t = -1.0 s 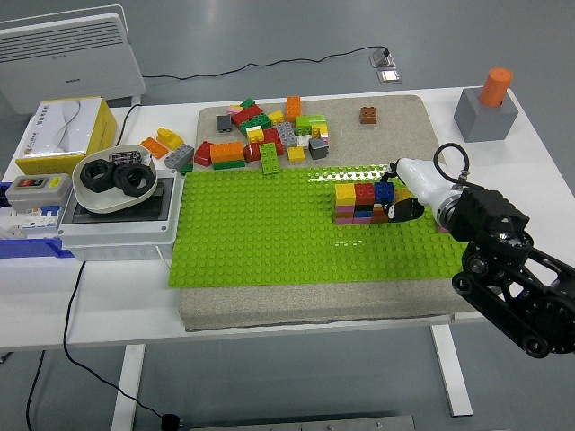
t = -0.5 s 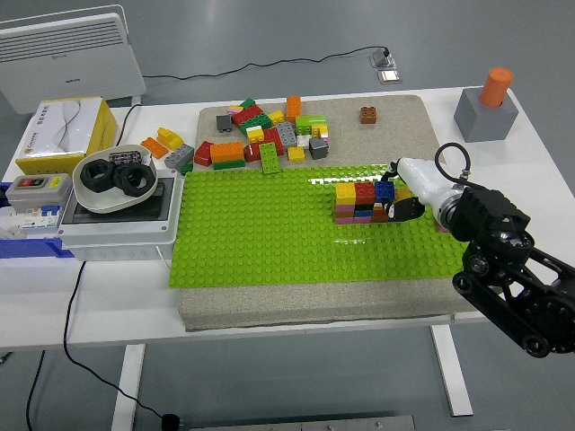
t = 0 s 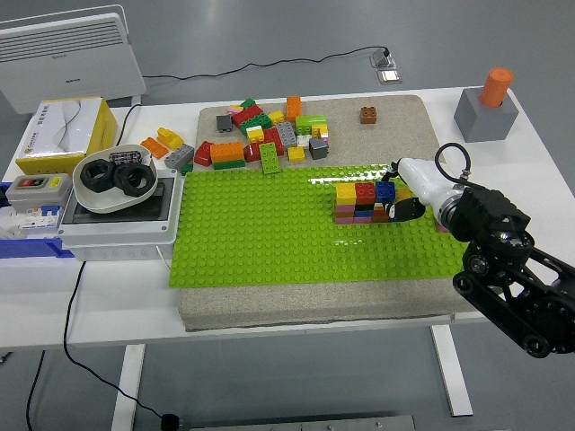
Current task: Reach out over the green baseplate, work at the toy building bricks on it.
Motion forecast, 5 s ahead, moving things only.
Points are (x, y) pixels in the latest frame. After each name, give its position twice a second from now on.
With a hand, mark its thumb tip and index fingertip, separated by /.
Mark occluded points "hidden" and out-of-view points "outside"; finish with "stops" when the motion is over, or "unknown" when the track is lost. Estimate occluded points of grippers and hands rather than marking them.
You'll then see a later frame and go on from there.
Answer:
white and black robot hand: (385, 202)/(382, 181) (385, 202)/(382, 181) (385, 202)/(382, 181) (385, 202)/(382, 180) (387, 203)/(382, 179) (386, 207)/(382, 174) (380, 214)/(385, 165) (371, 215)/(388, 179) (366, 218)/(385, 184) stops

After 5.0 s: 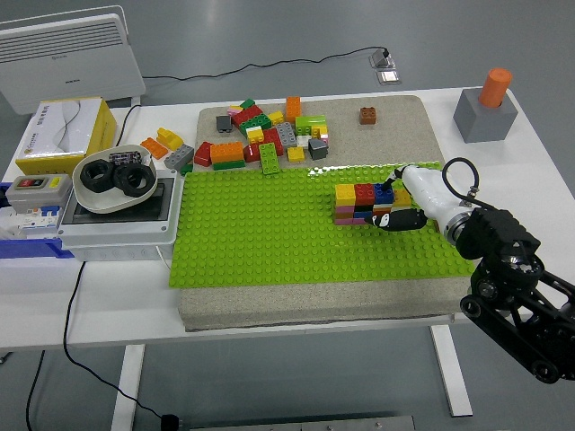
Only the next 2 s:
white and black robot hand: (365, 219)/(383, 188) (365, 218)/(384, 187) (366, 204)/(384, 171) (415, 136)/(426, 119) (436, 128)/(444, 117)

